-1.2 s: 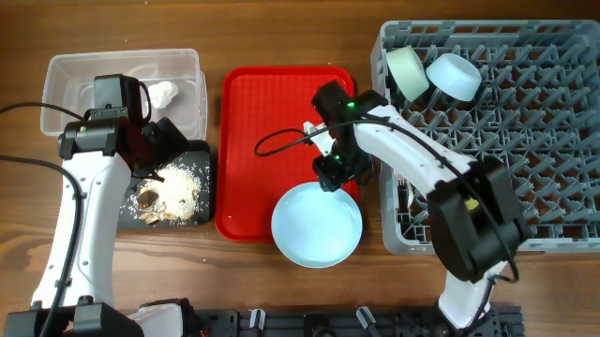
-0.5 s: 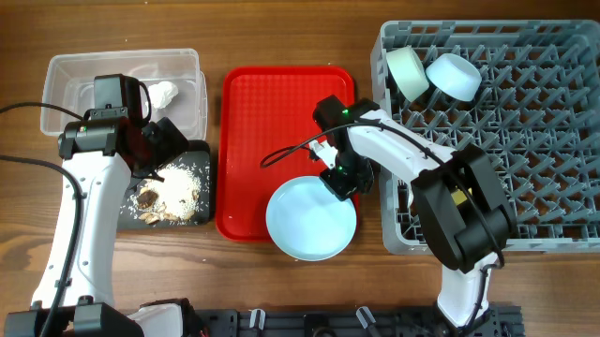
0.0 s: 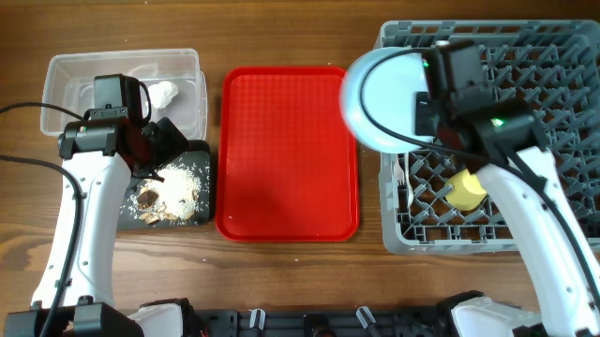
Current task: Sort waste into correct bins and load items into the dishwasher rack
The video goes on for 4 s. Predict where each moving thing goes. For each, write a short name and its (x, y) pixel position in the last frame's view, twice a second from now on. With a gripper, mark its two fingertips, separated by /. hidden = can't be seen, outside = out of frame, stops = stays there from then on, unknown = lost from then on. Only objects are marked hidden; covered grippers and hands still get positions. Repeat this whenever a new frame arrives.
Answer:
light blue plate: (390, 100) (434, 117) (445, 122) stops
robot's left gripper: (138, 177)/(178, 146) (138, 177)/(178, 145) (138, 176)/(178, 145) (190, 169)/(237, 158) (174, 188)/(222, 179) (174, 188)/(222, 179) (174, 188)/(222, 179) (174, 188)/(222, 179) (162, 184)/(210, 175)
robot's right gripper: (440, 104)/(441, 104) (502, 135)/(502, 135) (432, 125)/(475, 143) (437, 119)/(485, 131) (442, 167)/(493, 174) (448, 151)/(501, 159) (436, 165)/(487, 163) (430, 170)/(479, 170) (430, 170)/(479, 170)

